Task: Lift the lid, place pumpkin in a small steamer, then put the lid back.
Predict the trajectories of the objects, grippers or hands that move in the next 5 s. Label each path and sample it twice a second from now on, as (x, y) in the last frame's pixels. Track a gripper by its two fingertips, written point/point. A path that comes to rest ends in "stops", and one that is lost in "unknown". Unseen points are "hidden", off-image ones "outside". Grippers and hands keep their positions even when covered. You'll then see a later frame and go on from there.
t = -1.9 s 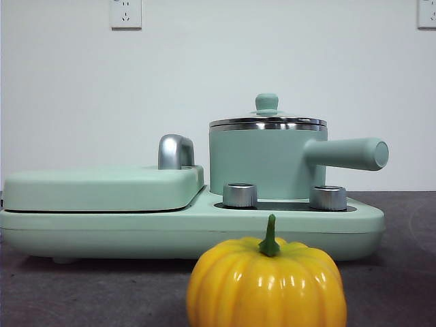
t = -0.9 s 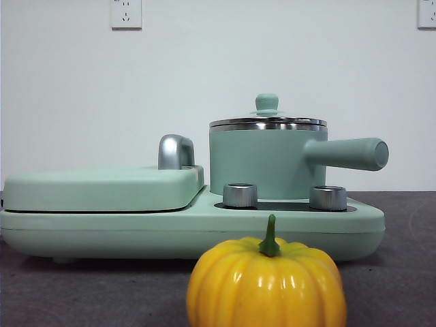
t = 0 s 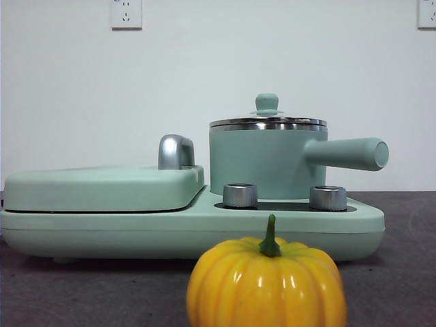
glass lid with green knob: (268, 115) (268, 115) (268, 115) (268, 115) (268, 115) (268, 115) (268, 115) (268, 115) (266, 108) (249, 69) (201, 16)
left gripper: outside outside outside (218, 29)/(269, 0) (237, 56)/(289, 35) (242, 91)/(293, 79) (249, 107)/(286, 101) (260, 111)/(283, 108) (261, 102)/(281, 100) (244, 58)/(264, 55) (197, 2)/(217, 0)

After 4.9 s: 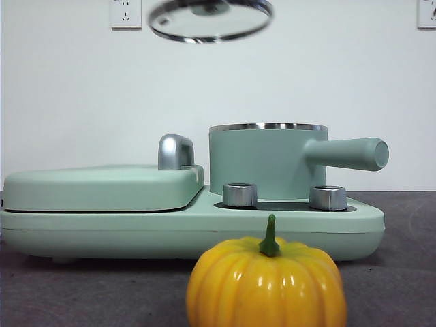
glass lid with green knob: (210, 16) (165, 16) (126, 18) (110, 20) (104, 21) (104, 21) (104, 21) (99, 22) (95, 23) stops
small yellow pumpkin: (266, 286) (266, 286) (266, 286) (266, 286) (266, 286) (266, 286) (267, 286) (262, 189) (264, 89) (261, 93) (258, 124)
left gripper: (206, 2)/(226, 0) (162, 2)/(183, 0) (124, 3)/(144, 1) (108, 6)/(128, 4) (104, 8)/(123, 6) (104, 8)/(123, 6) (104, 8)/(123, 6) (98, 9)/(118, 7) stops
right gripper: outside outside (250, 146)/(343, 176) (194, 220)/(298, 225) (184, 300)/(295, 270) (201, 326)/(310, 292) (215, 326)/(307, 292) (218, 208)/(307, 186) (228, 92)/(303, 94) (233, 94)/(292, 98) (235, 129)/(286, 127)

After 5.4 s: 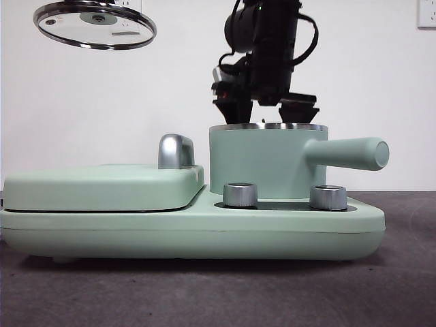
glass lid with green knob: (95, 23) (97, 22) (97, 21) (97, 21) (99, 30) (103, 38) (128, 44) (182, 55) (232, 76) (256, 86) (265, 98)
left gripper: (95, 10)/(116, 7) (97, 9)/(118, 6) (97, 8)/(118, 5) (97, 8)/(118, 5) (99, 17)/(119, 14) (102, 25)/(122, 21) (126, 31)/(146, 27) (177, 42)/(198, 38) (226, 66)/(247, 61) (250, 77)/(271, 73) (260, 90)/(280, 87)
right gripper: (238, 151)/(287, 148) (239, 161)/(289, 162) (239, 166)/(288, 167) (236, 156)/(292, 155) (242, 89)/(297, 95) outside outside outside outside outside outside

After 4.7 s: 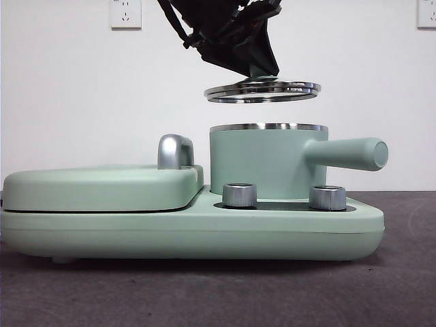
glass lid with green knob: (262, 87) (266, 105) (268, 114) stops
left gripper: (256, 78)/(277, 74) (262, 98)/(282, 94) (264, 110)/(284, 108) (264, 110)/(284, 108) (265, 111)/(285, 108) (256, 80)/(298, 67) outside outside outside outside outside

